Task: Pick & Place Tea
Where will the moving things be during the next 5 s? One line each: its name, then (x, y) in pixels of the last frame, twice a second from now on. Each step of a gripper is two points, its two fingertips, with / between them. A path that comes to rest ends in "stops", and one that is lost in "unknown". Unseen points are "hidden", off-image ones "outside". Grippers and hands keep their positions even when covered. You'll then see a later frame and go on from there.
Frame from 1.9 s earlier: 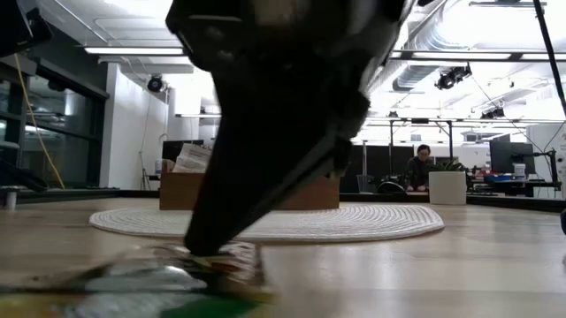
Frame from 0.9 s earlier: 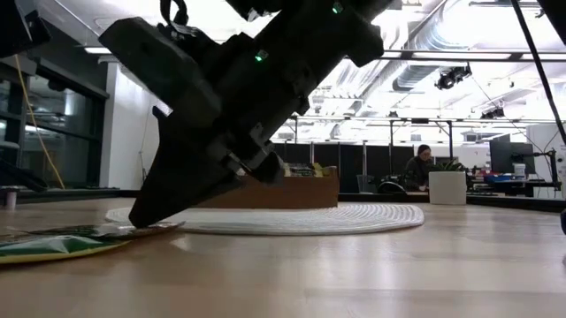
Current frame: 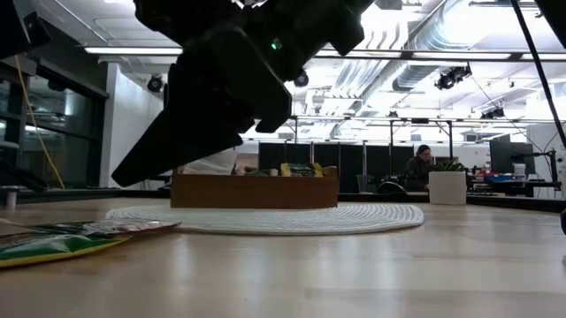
pink vanilla cinnamon tea packet: (90, 229) (90, 229) (90, 229) (90, 229) (76, 232) (68, 233) (67, 232) (67, 232) (67, 232) (67, 232) (65, 221)
green and yellow tea packet: (40, 249) (40, 249) (40, 249) (40, 249) (28, 248) (21, 248) (19, 247) (19, 247) (19, 248) (17, 249) (19, 242)
robot's left gripper: (13, 22)/outside (38, 41)/outside (20, 99)/outside (26, 133)/outside (13, 160)/outside (2, 209)/(32, 174) (2, 235)/(49, 199) (37, 246)/(78, 211) (48, 242)/(69, 223) (53, 238)/(53, 238) (59, 218)/(59, 218)
robot's right gripper: (118, 177)/(124, 170) (114, 170)/(137, 176) (153, 197)/(154, 197) (139, 194)/(140, 194) (135, 244)/(135, 244) (129, 247)/(129, 247) (127, 246)/(127, 246) (125, 244)/(125, 244) (121, 242)/(121, 242) (119, 235)/(119, 235) (121, 183)/(121, 183)

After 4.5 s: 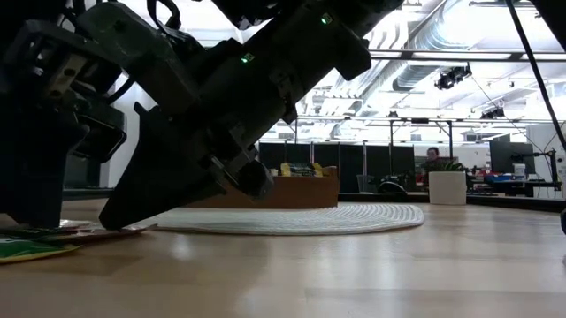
pink vanilla cinnamon tea packet: (67, 232) (65, 221) (63, 190) (56, 137) (43, 82) (44, 54) (48, 32) (54, 19) (60, 18) (66, 17) (78, 26)
green and yellow tea packet: (17, 249) (19, 242) (27, 224) (39, 210) (43, 224) stops
robot's left gripper: (53, 238)/(53, 238) (59, 218)/(59, 218) (76, 152)/(76, 152) (86, 92)/(86, 92) (88, 47)/(88, 47) (29, 20)/(29, 20) outside outside outside outside outside
robot's right gripper: (119, 235)/(119, 235) (121, 183)/(121, 183) (109, 170)/(109, 170) (84, 150)/(84, 150) (65, 126)/(65, 126) outside (161, 8)/(163, 14) outside/(137, 14) outside/(122, 30) outside/(117, 21) (111, 7)/(112, 9)

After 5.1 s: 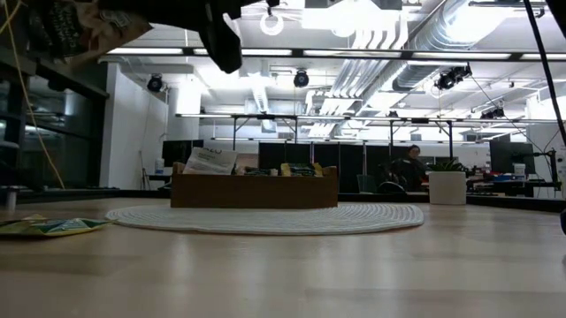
pink vanilla cinnamon tea packet: (81, 29) (78, 12) (93, 21) hidden hidden hidden hidden hidden hidden hidden hidden
robot's right gripper: (108, 1)/(109, 3) outside outside outside outside outside outside outside outside outside outside

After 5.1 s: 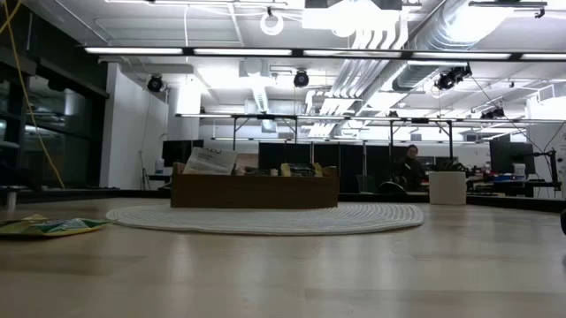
pink vanilla cinnamon tea packet: hidden (252, 37) (260, 105) (263, 149) (260, 159) (257, 166) (257, 170) stops
robot's left gripper: outside (231, 15)/(231, 15) (254, 85)/(254, 85) (256, 129)/(256, 129) (248, 134)/(248, 134) (251, 145)/(251, 145) (249, 147)/(251, 144) (242, 125)/(247, 119) (196, 68)/(196, 67) (126, 71)/(126, 71) (52, 101)/(52, 101)

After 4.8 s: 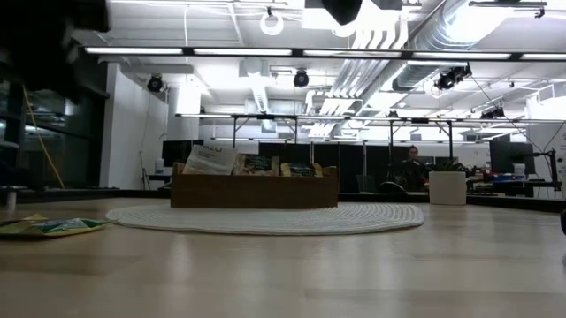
green and yellow tea packet: (46, 227) (46, 227) (46, 227) (44, 226) (35, 221) (28, 215) (28, 215) (26, 215) (26, 218) (32, 205) (56, 161)
robot's left gripper: (85, 85)/(85, 85) (5, 109)/(5, 109) outside outside outside outside outside outside/(11, 168) outside stops
robot's right gripper: outside outside (13, 138)/(13, 138) (67, 187)/(67, 187) (65, 243)/(65, 243) (88, 266)/(88, 266) (88, 266)/(88, 266) (83, 262)/(83, 262) (80, 264)/(80, 264) (90, 225)/(90, 225) (120, 106)/(124, 109)

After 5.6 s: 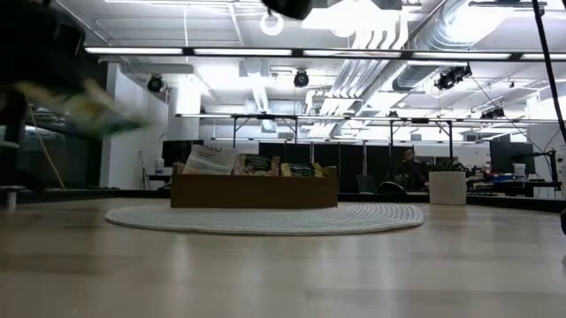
green and yellow tea packet: (84, 108) (164, 34) hidden (267, 27) (289, 85) (310, 131) (304, 162) (303, 164) (304, 168) (306, 174) (307, 177)
robot's left gripper: (76, 76)/(76, 76) outside outside outside (289, 69)/(289, 69) (306, 105)/(306, 105) (304, 135)/(304, 135) (303, 139)/(303, 139) (306, 138)/(306, 138) (310, 142)/(310, 142) (308, 141)/(312, 139)

